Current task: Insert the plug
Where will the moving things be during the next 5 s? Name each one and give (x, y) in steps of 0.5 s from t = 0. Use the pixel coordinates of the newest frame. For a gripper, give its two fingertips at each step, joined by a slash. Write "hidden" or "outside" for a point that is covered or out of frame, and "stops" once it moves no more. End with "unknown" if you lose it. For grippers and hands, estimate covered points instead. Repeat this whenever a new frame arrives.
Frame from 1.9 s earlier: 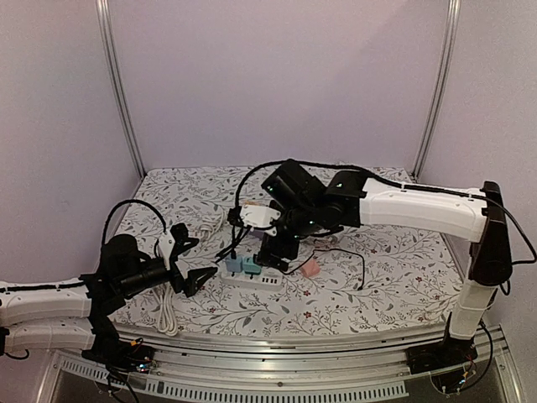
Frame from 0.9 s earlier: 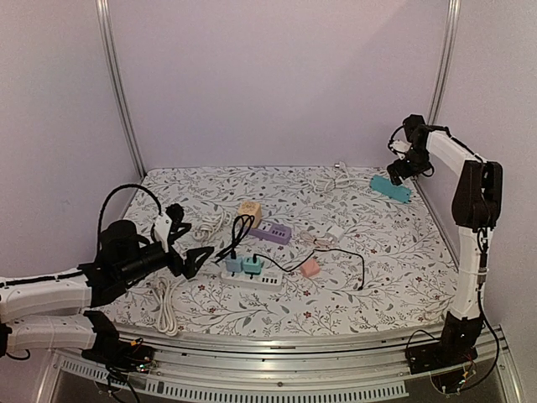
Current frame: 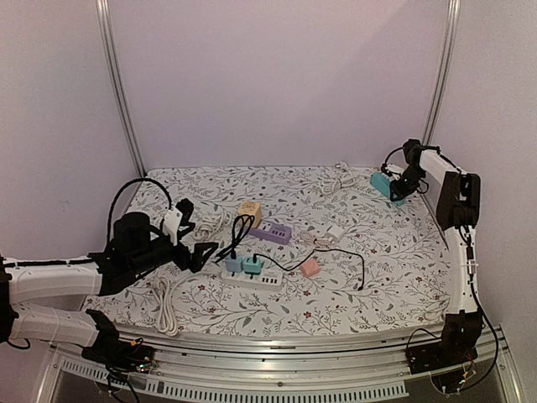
teal power strip: (387, 188) (369, 167) (305, 137) (248, 179) (221, 228) (236, 273) (266, 305) (276, 313) stops
robot's left gripper: (195, 225)/(217, 244) (189, 223)/(212, 243) (172, 213)/(197, 233) (141, 158)/(162, 202) (171, 204)/(176, 241) (175, 215)/(180, 252) (216, 264)/(219, 295) (235, 285)/(236, 314) (236, 282)/(239, 312) (226, 275)/(238, 301) (218, 271)/(232, 297)
robot's right gripper: (393, 199)/(398, 196) (384, 188)/(389, 182) (345, 128)/(350, 117) (265, 176)/(264, 161) (251, 238)/(249, 222) (250, 271)/(250, 257) (286, 300)/(284, 288) (302, 316)/(296, 293) (312, 327)/(307, 286) (335, 203)/(363, 197) (322, 231)/(343, 212)

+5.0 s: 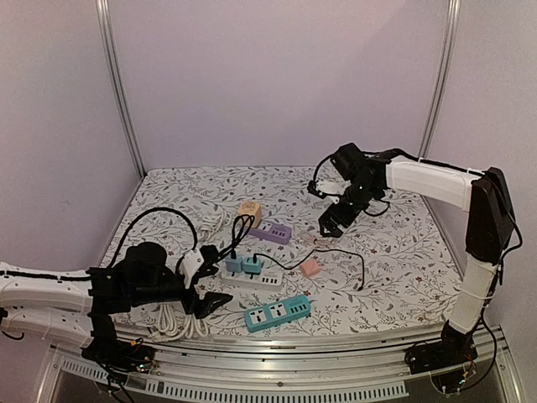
white charger with pink cable: (335, 233) (335, 233) (335, 233) (333, 230) (333, 188) (295, 222) (257, 268) (242, 276) (242, 276) (242, 275) (255, 277)
robot's left gripper: (218, 271)/(232, 297) (214, 266)/(228, 291) (211, 263)/(226, 287) (210, 261)/(225, 285) (216, 219)/(223, 268) (244, 221)/(229, 279) (259, 256)/(235, 298) (256, 261)/(239, 290) (250, 270)/(240, 288) (250, 277)/(243, 288) (258, 270)/(256, 283)
robot's right gripper: (324, 234)/(342, 213) (345, 240)/(336, 214) (346, 244)/(331, 225) (340, 240)/(333, 231) (341, 192)/(337, 176) (301, 235)/(293, 219) (264, 288)/(253, 273) (245, 288)/(235, 273) (242, 288)/(232, 272) (243, 291)/(234, 275) (276, 274)/(270, 238)

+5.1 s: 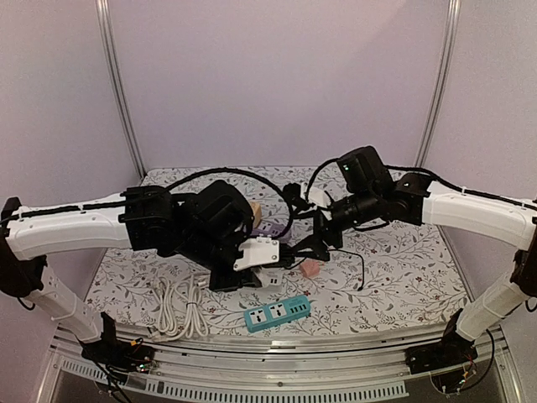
white charger with pink cable: (260, 277) (250, 295) (253, 305) (253, 310) (254, 311) hidden (256, 309) stops
robot's left gripper: (259, 271)/(258, 283) (257, 291)/(261, 300) (255, 301)/(258, 310) (256, 304)/(259, 313) (258, 303)/(262, 318) (257, 294)/(259, 329) (273, 282)/(268, 320) (222, 212)/(233, 250) (201, 230)/(218, 260) (204, 226)/(220, 257) (235, 239)/(233, 285)
robot's right gripper: (289, 253)/(293, 217) (323, 229)/(343, 201) (329, 232)/(349, 203) (332, 232)/(352, 202) (334, 229)/(356, 201) (335, 220)/(359, 195) (335, 224)/(355, 196) (319, 295)/(310, 258) (318, 281)/(305, 253) (314, 273)/(308, 262) (321, 271)/(315, 258)

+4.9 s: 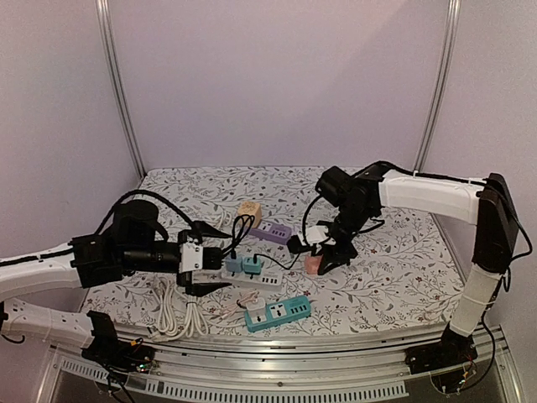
pink cube plug: (313, 264) (309, 264) (304, 274) (304, 276) (296, 282) (278, 298) (278, 300) (276, 300) (274, 298) stops
robot's left gripper: (231, 237)/(231, 283) (295, 248)/(274, 286) (313, 263)/(303, 280) (307, 265)/(301, 276) (293, 281)/(295, 291) (272, 295)/(276, 304) (274, 298)/(278, 307) (271, 296)/(275, 305) (272, 291)/(276, 300) (266, 291)/(271, 299) (267, 294)/(272, 302)
robot's right gripper: (320, 272)/(314, 260) (317, 275)/(308, 261) (313, 285)/(302, 269) (310, 287)/(295, 257) (336, 248)/(352, 217) (344, 241)/(364, 211) stops

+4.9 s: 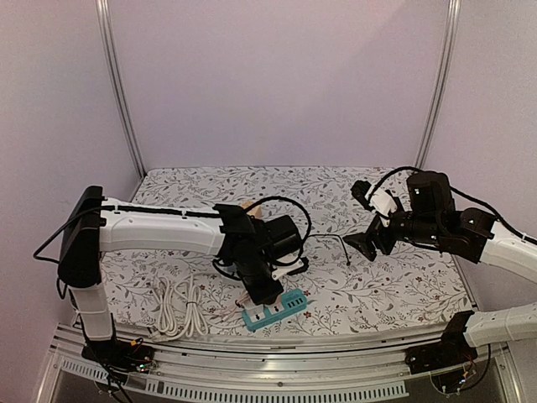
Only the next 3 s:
robot's left gripper: (267, 294)/(271, 302) (268, 296)/(273, 304) (267, 298)/(272, 306) (261, 287)/(275, 319) (289, 247)/(296, 285) (176, 147)/(203, 168) (104, 216)/(135, 223)
robot's right gripper: (344, 238)/(364, 207) (344, 238)/(364, 207) (344, 238)/(364, 207) (344, 239)/(364, 207) (347, 225)/(370, 195) (401, 178)/(431, 181) (421, 198)/(450, 207)

